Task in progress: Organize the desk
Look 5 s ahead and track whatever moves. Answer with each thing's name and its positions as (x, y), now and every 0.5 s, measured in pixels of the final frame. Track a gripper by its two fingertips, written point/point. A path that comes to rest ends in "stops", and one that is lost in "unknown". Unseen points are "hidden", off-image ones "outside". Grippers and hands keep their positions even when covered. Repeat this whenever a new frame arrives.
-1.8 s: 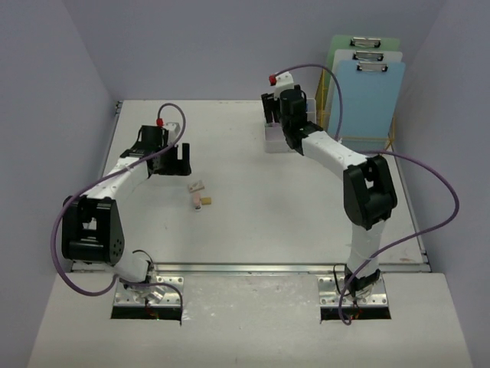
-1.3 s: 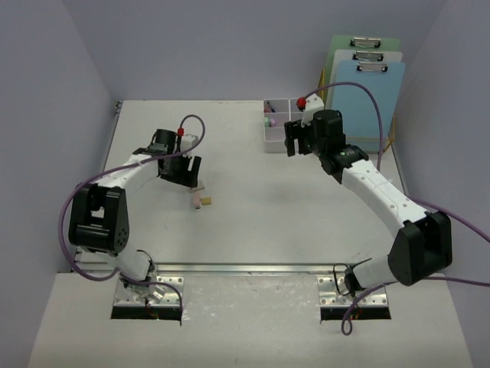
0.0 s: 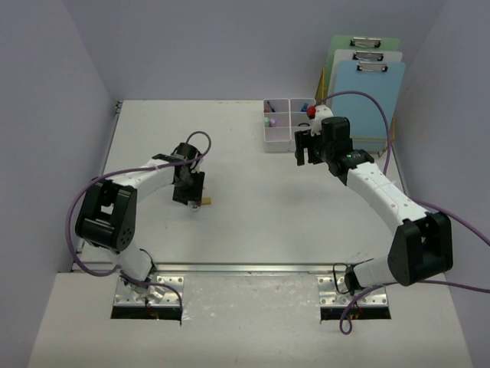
pink eraser: (194, 202) (193, 202) hidden hidden hidden hidden hidden hidden hidden hidden (275, 140)
robot's left gripper: (189, 203)/(198, 204) (191, 201)/(195, 202) (223, 145)/(225, 148) (273, 136)/(274, 140) (275, 134)/(276, 138) (274, 136)/(275, 140) (274, 135)/(275, 138) (274, 131)/(275, 135) (272, 137)/(273, 140) (273, 120)/(280, 136) (232, 110)/(242, 119)
robot's right gripper: (296, 154)/(317, 149) (297, 153)/(317, 148) (307, 158)/(331, 157) (326, 165)/(348, 172) (324, 167)/(347, 174) (325, 167)/(348, 174) (325, 169)/(348, 175) (325, 172)/(348, 179) (325, 174)/(347, 181) (324, 174)/(346, 181) (322, 177)/(344, 183)

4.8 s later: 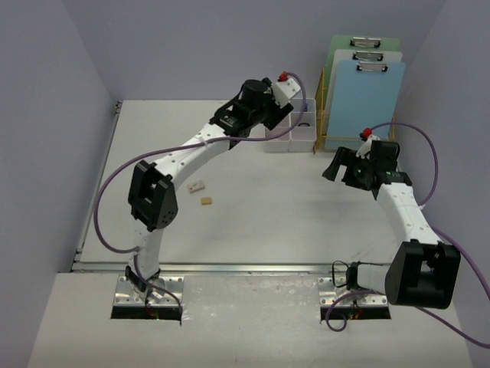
robot's left gripper: (267, 96)/(278, 110) (193, 184)/(202, 192) (189, 193)/(197, 201) (192, 183)/(199, 192) (201, 175)/(204, 179) (253, 131)/(258, 134) (264, 133)/(269, 135) (272, 126)/(277, 128) (274, 129)/(279, 131) (268, 125)/(282, 132) (269, 116)/(284, 123)
robot's right gripper: (324, 174)/(346, 181) (321, 181)/(342, 184) (320, 186)/(341, 189) (319, 187)/(341, 191) (318, 188)/(339, 192) (318, 185)/(339, 190) stops

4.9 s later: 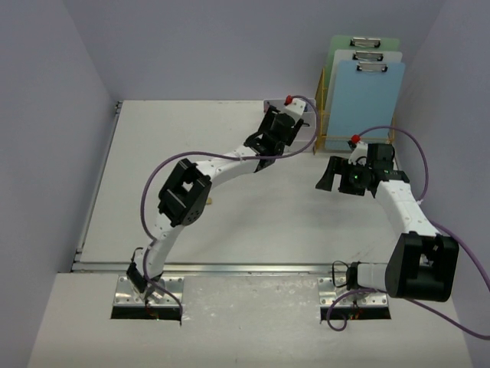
small tan eraser: (206, 201) (206, 201) (206, 201) (206, 201) (206, 201) (230, 184) hidden hidden hidden hidden hidden
robot's left gripper: (270, 117)/(285, 125) (174, 124)/(196, 125) (168, 155)/(185, 154) (169, 158)/(185, 157) (168, 159)/(183, 157) (165, 159)/(183, 156) (176, 158)/(197, 159) (174, 154)/(195, 155) (175, 155)/(196, 156) (174, 155)/(195, 156) (161, 143)/(186, 145)
robot's right gripper: (317, 186)/(337, 190) (271, 180)/(284, 166) (207, 195)/(208, 182) (206, 204)/(205, 193) (206, 204)/(205, 196) (215, 208)/(215, 205) (279, 151)/(280, 148) (301, 145)/(303, 142) (300, 133)/(301, 130) (300, 136)/(303, 126) (301, 114)/(319, 93)

